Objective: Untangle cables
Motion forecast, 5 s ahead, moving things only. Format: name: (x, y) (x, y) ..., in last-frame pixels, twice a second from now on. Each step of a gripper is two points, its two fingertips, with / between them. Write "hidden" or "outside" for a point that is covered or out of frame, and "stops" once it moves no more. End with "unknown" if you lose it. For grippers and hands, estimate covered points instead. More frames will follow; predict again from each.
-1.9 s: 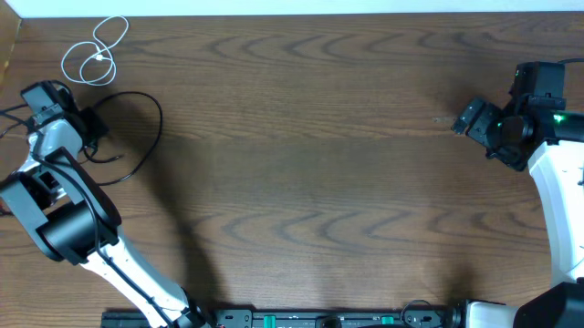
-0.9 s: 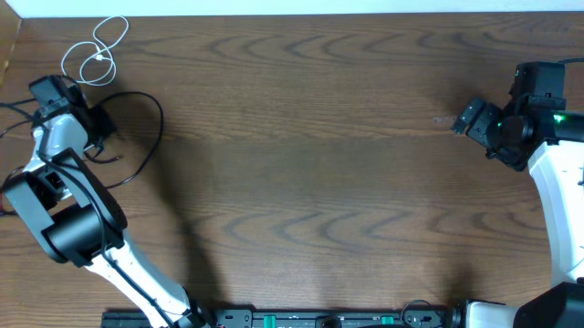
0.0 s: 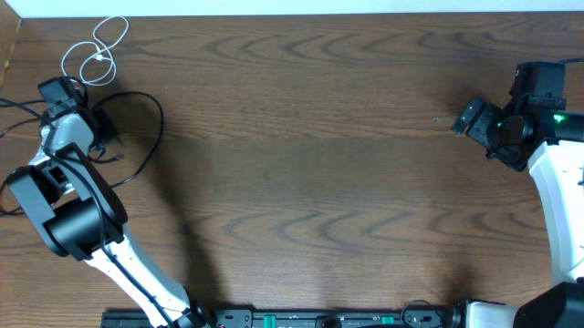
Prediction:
black USB cable: (115, 140) (115, 140) (116, 139) (122, 131) (126, 128) (129, 127) stops
robot's left gripper: (90, 137)/(104, 130) (98, 136)/(103, 133) (104, 133)/(106, 132) (102, 116)/(104, 115) (124, 105)/(126, 104) (112, 114)/(114, 113) (117, 109)/(119, 107) (112, 110)/(120, 105) (80, 137)/(95, 125) (74, 152)/(85, 141) (86, 152)/(91, 147)

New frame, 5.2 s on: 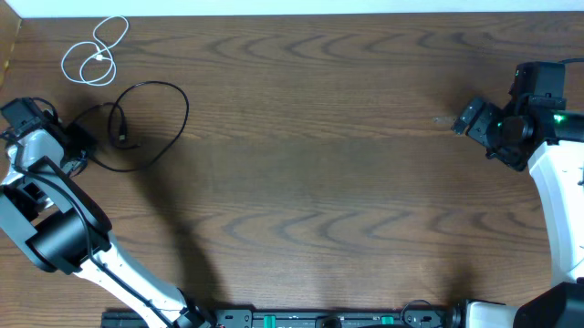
robot's left gripper: (85, 149)/(89, 145) (89, 140)/(99, 132) (63, 123)/(79, 100) (125, 72)/(133, 53) (166, 103)/(189, 87) (194, 143)/(243, 142) (178, 210)/(231, 213) (169, 237)/(225, 245) (170, 239)/(225, 246) (170, 263)/(224, 273) (177, 237)/(229, 250)

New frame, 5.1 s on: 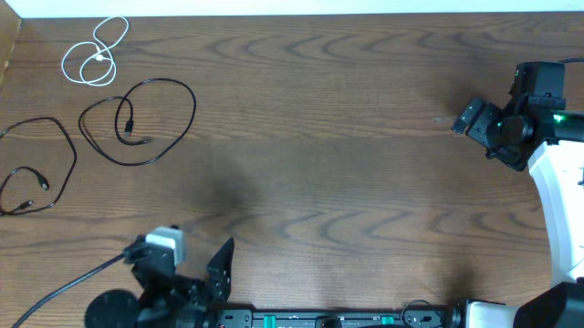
robot's left gripper: (181, 226)/(233, 241) (200, 196)/(249, 221) (195, 179)/(243, 194) (182, 183)/(229, 187) (177, 183)/(226, 187) (168, 185)/(217, 185) stops

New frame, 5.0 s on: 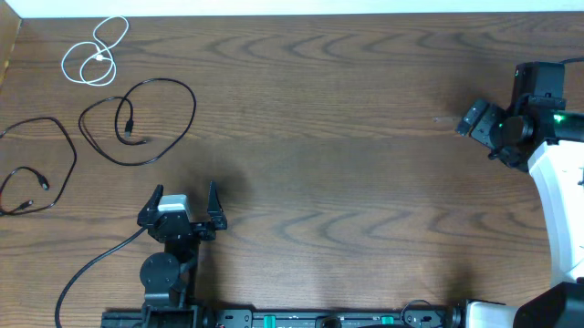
robot's right gripper: (467, 123)/(509, 149) (455, 130)/(500, 145) (457, 147)/(506, 155) (459, 163)/(514, 166) (448, 176)/(502, 176) (444, 179)/(497, 179) (441, 183)/(494, 183) stops

